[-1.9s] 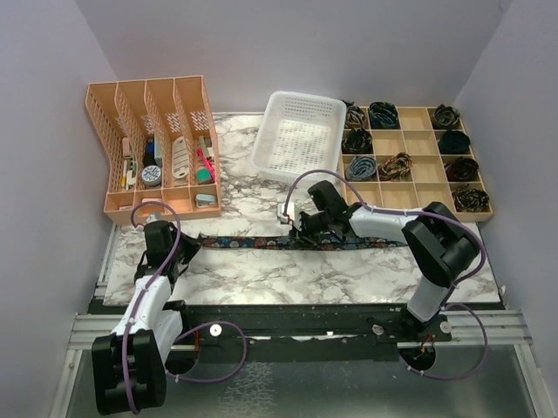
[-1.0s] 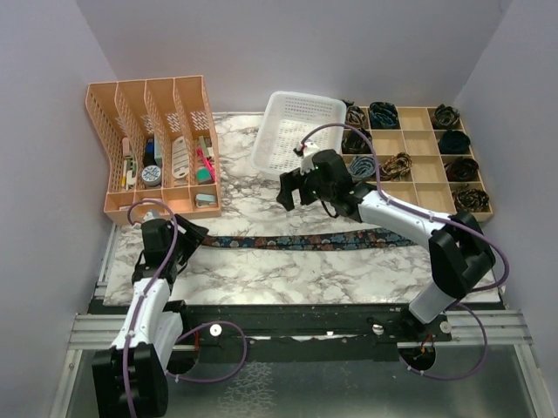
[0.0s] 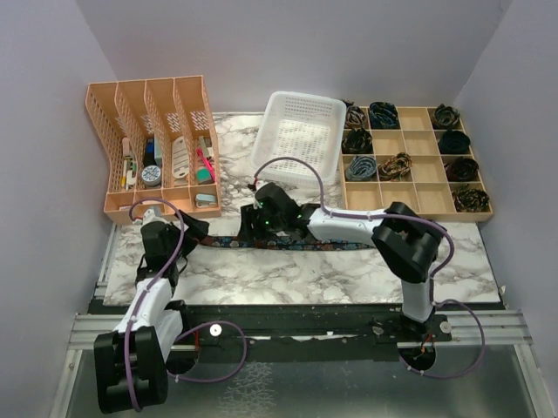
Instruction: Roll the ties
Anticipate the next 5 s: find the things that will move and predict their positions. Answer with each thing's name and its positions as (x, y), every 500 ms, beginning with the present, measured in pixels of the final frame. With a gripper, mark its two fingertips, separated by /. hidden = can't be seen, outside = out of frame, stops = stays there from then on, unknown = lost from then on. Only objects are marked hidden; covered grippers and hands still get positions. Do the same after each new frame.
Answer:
robot's left gripper: (189, 239)/(206, 222) (178, 232)/(193, 209) (172, 229)/(193, 209) (174, 233)/(194, 212) (172, 228)/(193, 208) (178, 228)/(199, 208) (188, 242)/(203, 220) (185, 232)/(202, 213) (187, 227)/(205, 209) (190, 244)/(203, 221) (193, 250)/(204, 229)
robot's right gripper: (239, 237)/(251, 234) (215, 241)/(220, 239) (208, 241)/(211, 239) (207, 242)/(217, 234) (211, 249)/(222, 228) (217, 247)/(221, 234) (228, 259)/(230, 251) (234, 262)/(245, 245) (248, 257)/(272, 250) (249, 240)/(267, 237) (237, 252)/(244, 251)

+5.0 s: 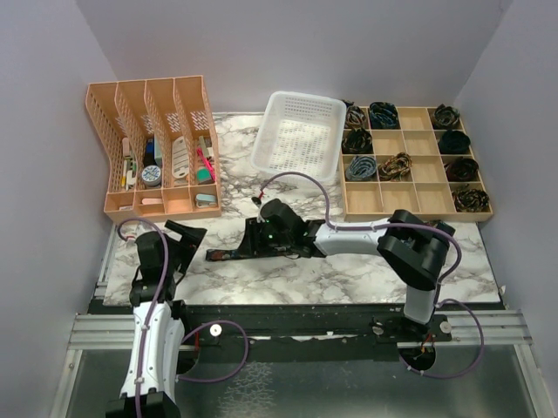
dark floral patterned tie: (332, 245) (332, 245) (332, 245) (332, 245) (332, 245) (333, 245) (337, 245) (341, 245) (348, 244) (352, 243) (354, 243)
robot's left gripper: (193, 250)/(204, 229) (194, 249)/(206, 233) (204, 254)/(217, 239) (209, 254)/(219, 243) (212, 252)/(217, 246) (215, 248)/(215, 248) (220, 235)/(220, 235) (232, 234)/(232, 234) (253, 238)/(253, 238) (269, 242)/(269, 242) (271, 240)/(271, 240)
robot's right gripper: (237, 252)/(244, 251) (233, 254)/(239, 252) (239, 251)/(241, 250) (240, 250)/(243, 249) (240, 250)/(242, 249) (238, 250)/(242, 249) (247, 238)/(253, 237) (264, 244)/(268, 243) (293, 222)/(299, 222) (300, 227)/(308, 227) (298, 228)/(305, 228)

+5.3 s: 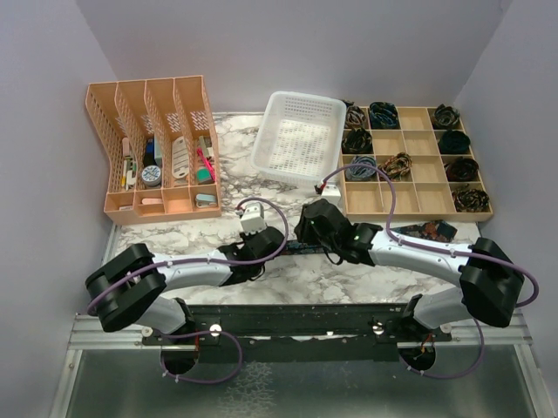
dark floral patterned tie: (354, 243) (351, 243) (350, 243) (350, 243) (350, 243) (350, 243) (350, 243) (350, 243) (344, 244) (335, 246) (335, 246)
robot's left gripper: (270, 242)/(272, 241) (267, 229)/(284, 226) (232, 225)/(254, 217) (229, 237)/(253, 227) (224, 239)/(247, 227) (220, 246)/(243, 234) (215, 244)/(239, 231) (214, 244)/(237, 232) (210, 246)/(234, 232) (205, 248)/(229, 234) (205, 250)/(229, 236)
robot's right gripper: (296, 228)/(306, 228) (306, 225)/(322, 226) (286, 232)/(304, 224) (282, 242)/(296, 224) (274, 250)/(278, 220) (265, 260)/(263, 231) (262, 265)/(258, 241) (253, 255)/(250, 244) (240, 259)/(239, 250) (239, 269)/(238, 241) (250, 236)/(271, 218)

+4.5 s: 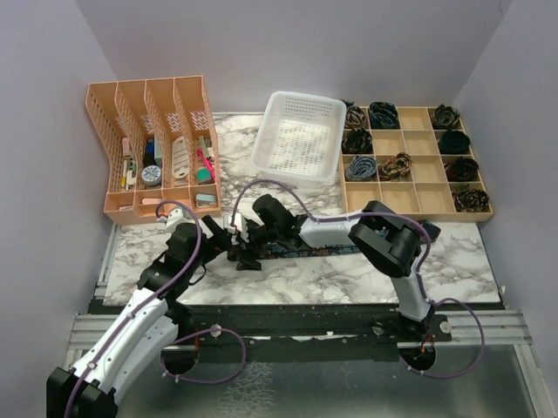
robot's left gripper: (205, 248)/(229, 234) (205, 250)/(229, 235) (210, 256)/(231, 243) (217, 258)/(233, 249) (219, 256)/(233, 249) stops
robot's right gripper: (237, 269)/(235, 242) (249, 239)/(268, 218) (256, 243)/(276, 238) (248, 245)/(266, 241) (257, 247)/(272, 243) (255, 248)/(264, 245) (254, 248)/(263, 245) (254, 249)/(264, 246) (252, 248)/(263, 245) stops

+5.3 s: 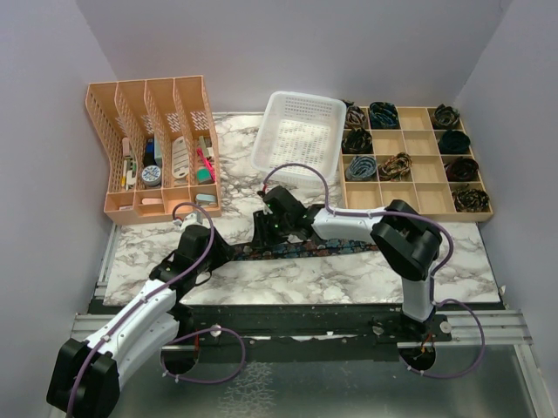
robot's right gripper: (252, 247)/(260, 245) (258, 247)/(259, 247) (262, 248)/(264, 247) (257, 240)/(270, 231) (261, 269)/(259, 241) (254, 264)/(251, 243) (254, 258)/(253, 251) (253, 259)/(257, 231) (256, 246)/(270, 242) (255, 244)/(268, 242) (260, 250)/(272, 247)

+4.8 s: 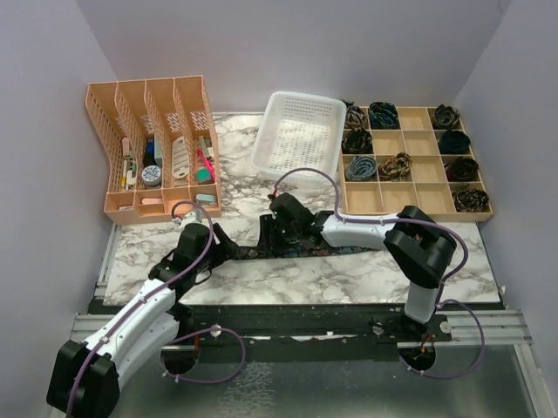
dark floral patterned tie: (335, 246) (335, 246) (335, 246) (335, 246) (335, 246) (333, 245) (332, 244) (336, 244) (342, 244) (350, 242) (356, 242)
robot's left gripper: (218, 254)/(236, 245) (221, 255)/(239, 247) (230, 254)/(244, 248) (235, 253)/(244, 249) (238, 251)/(240, 250) (234, 241)/(234, 241) (229, 239)/(229, 239) (234, 237)/(234, 237) (245, 237)/(245, 237) (264, 238)/(264, 238) (274, 243)/(284, 244)
robot's right gripper: (257, 250)/(270, 247) (261, 248)/(274, 246) (263, 248)/(274, 246) (263, 248)/(274, 246) (263, 248)/(274, 246) (256, 243)/(274, 239) (260, 236)/(279, 231) (273, 233)/(286, 231) (284, 230)/(295, 230) (312, 217)/(325, 220) (314, 218)/(329, 222)

